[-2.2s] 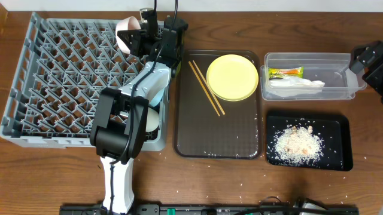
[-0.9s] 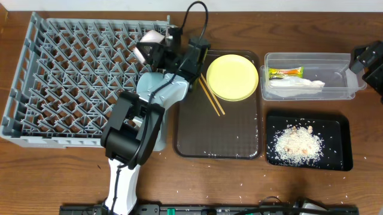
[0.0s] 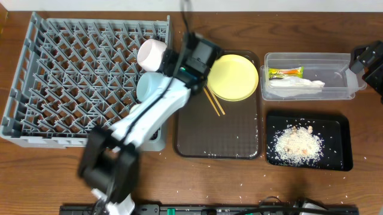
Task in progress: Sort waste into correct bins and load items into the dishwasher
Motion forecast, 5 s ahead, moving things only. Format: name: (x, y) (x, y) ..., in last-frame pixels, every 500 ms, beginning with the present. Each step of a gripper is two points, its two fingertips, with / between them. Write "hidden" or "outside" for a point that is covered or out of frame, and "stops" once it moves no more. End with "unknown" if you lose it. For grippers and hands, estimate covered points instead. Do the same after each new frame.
yellow plate: (232, 78) (232, 78) (233, 78) (233, 78) (232, 76) (230, 73) (229, 63) (223, 41) (176, 28) (127, 34) (107, 44)
robot's left gripper: (165, 54)/(182, 61) (204, 63)/(224, 62) (203, 73)/(220, 72) (209, 72)/(223, 71) (202, 71)/(210, 70) (206, 73)/(207, 72) (205, 66)/(205, 65) (210, 37)/(211, 37) (133, 30)/(134, 29) (84, 40)/(85, 40) (71, 49)/(72, 49)

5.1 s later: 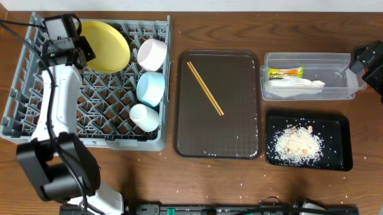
yellow plate: (103, 47) (103, 51) (99, 50) (100, 51) (107, 50) (114, 52) (119, 56) stops
robot's left gripper: (73, 52)/(74, 51) (81, 50)/(82, 49) (111, 51)/(112, 51) (121, 56)/(122, 55) (127, 64)/(128, 64) (122, 58)/(123, 57) (128, 47)/(144, 46) (183, 64)/(202, 64) (192, 62)/(218, 61) (198, 88)/(211, 86) (198, 93)/(208, 90)

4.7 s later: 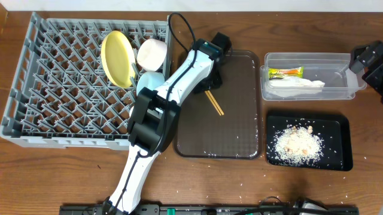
wooden chopstick: (204, 88) (204, 88) (196, 82) (130, 74) (130, 87) (130, 100) stops
wooden chopstick: (206, 88) (214, 84) (220, 81) (221, 80) (221, 80) (221, 80) (221, 80) (221, 80) (221, 80) (216, 82) (216, 83)
robot's left gripper: (199, 90)/(209, 87) (200, 92)/(208, 90) (199, 89)/(200, 89) (124, 61)/(126, 61) (106, 89)/(119, 91) (146, 63)/(159, 64) (215, 73)/(230, 72) (222, 78)/(234, 76) (223, 84)/(233, 82) (218, 91)/(225, 90) (219, 94)/(220, 94)

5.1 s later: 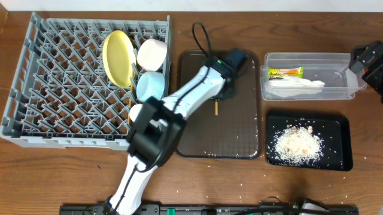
wooden chopstick: (216, 84) (141, 67) (119, 85) (129, 106) stops
robot's left gripper: (216, 92)/(217, 92) (141, 69)/(142, 69) (116, 93)/(119, 94) (108, 100)/(123, 102) (93, 110)/(127, 109) (98, 138)/(128, 127) (93, 135)/(123, 121) (90, 134)/(115, 119) (87, 136)/(112, 123) (84, 132)/(110, 120) (84, 131)/(110, 119)

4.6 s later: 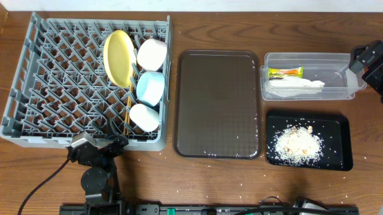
robot's right gripper: (353, 49)/(381, 73) (353, 49)/(381, 73) (353, 49)/(381, 73) (358, 52)/outside (326, 64)/(365, 74) (296, 106)/(328, 113) (288, 119)/(318, 123) (283, 120)/(313, 123) stops

